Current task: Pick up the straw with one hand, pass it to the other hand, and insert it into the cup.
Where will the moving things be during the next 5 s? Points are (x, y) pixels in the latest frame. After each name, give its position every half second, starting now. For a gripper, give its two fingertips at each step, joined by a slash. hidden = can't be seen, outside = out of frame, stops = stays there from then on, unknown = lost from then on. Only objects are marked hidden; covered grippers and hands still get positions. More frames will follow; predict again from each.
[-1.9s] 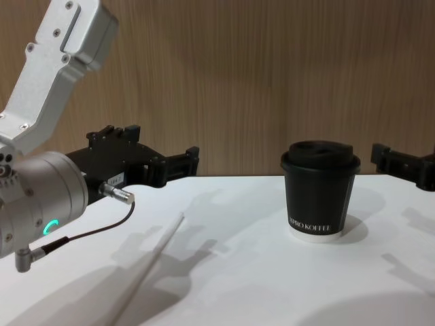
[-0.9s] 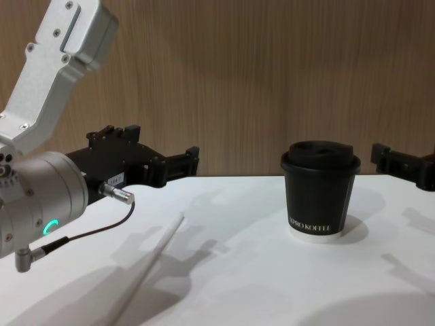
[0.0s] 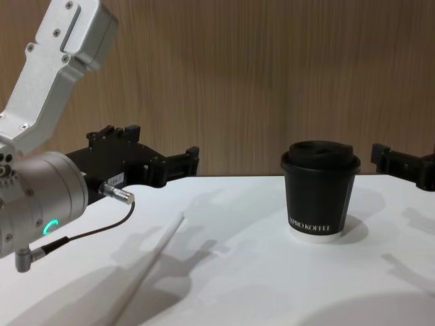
left gripper: (194, 160)/(135, 134) (194, 160)/(135, 134) (197, 168)/(139, 144) (209, 185)/(147, 166) (221, 202)/(156, 188) (205, 192)/(138, 179) (195, 190)/(133, 176) (189, 195)/(129, 180) (186, 205)/(126, 189) (183, 220)/(124, 202) (184, 243)/(125, 222)

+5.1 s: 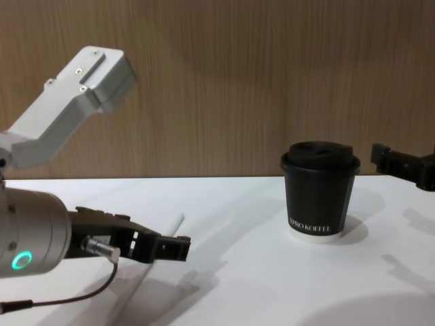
white straw: (146, 268) (146, 268) (146, 268) (147, 268) (150, 269) (160, 268) (168, 232) (177, 187) (189, 141) (208, 92) (219, 60)
left gripper: (185, 248)/(126, 226) (185, 261)/(125, 240) (182, 266)/(123, 247) (175, 269)/(128, 254) (163, 271)/(141, 264) (157, 273)/(148, 270) (163, 238)/(157, 235) (172, 194)/(165, 191) (184, 149)/(178, 146) (202, 102)/(197, 100) (214, 72)/(209, 69)
right gripper: (376, 156)/(434, 153) (376, 156)/(434, 153) (376, 156)/(434, 153) (376, 156)/(434, 153) (376, 156)/(434, 153) (376, 156)/(434, 153) (376, 156)/(434, 153) (376, 156)/(434, 153) (376, 156)/(434, 153) (375, 155)/(434, 153) (370, 144)/(432, 141)

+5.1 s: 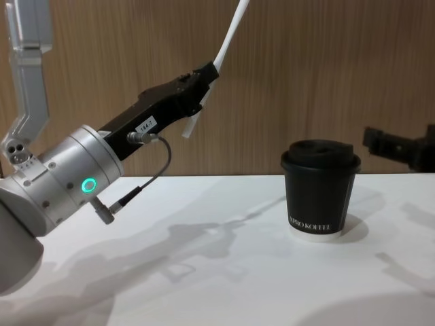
left gripper: (215, 70)/(210, 67) (217, 66)/(212, 64) (218, 64)/(214, 61) stops
right gripper: (367, 138)/(430, 135) (336, 84)/(394, 88) (307, 49)/(359, 58) (281, 27)/(326, 41) (255, 4)/(294, 23) (232, 0)/(271, 17) (218, 0)/(258, 19) (209, 0)/(247, 23) (208, 0)/(240, 21) (222, 2)/(237, 12) (231, 3)/(237, 7)

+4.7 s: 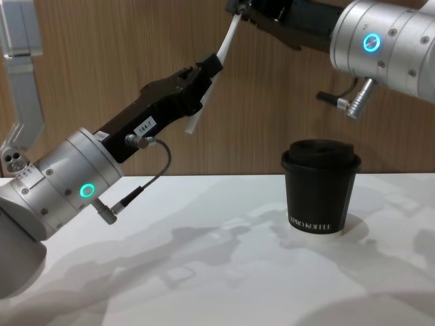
white straw: (222, 54) (223, 55) (234, 56) (246, 56) (267, 53) (288, 49) (309, 45) (316, 52) (324, 59) (324, 62) (322, 69)
left gripper: (219, 62)/(214, 59) (221, 62)/(213, 59) (230, 60)/(208, 60) (240, 58)/(202, 60) stops
right gripper: (230, 3)/(236, 7) (231, 3)/(237, 7) (241, 4)/(247, 8) (250, 5)/(256, 8) (270, 4)/(276, 9) (290, 4)/(296, 9) (310, 3)/(315, 10) (317, 8)/(322, 14) (324, 13)/(329, 19) (324, 16)/(330, 23) (322, 24)/(328, 30)

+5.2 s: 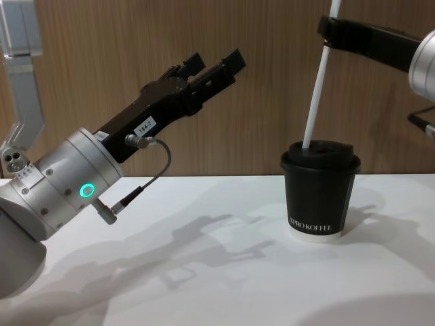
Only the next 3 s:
white straw: (322, 73) (317, 81) (314, 91) (314, 98) (303, 124) (301, 131) (301, 131)
left gripper: (241, 58)/(200, 60) (241, 58)/(200, 60) (241, 58)/(200, 60) (241, 58)/(200, 60) (241, 58)/(200, 60) (241, 58)/(200, 60) (241, 70)/(199, 72)
right gripper: (322, 27)/(327, 33) (317, 35)/(322, 41) (309, 48)/(318, 55) (300, 54)/(323, 64) (311, 40)/(346, 54) (340, 47)/(382, 60) (358, 94)/(413, 97)

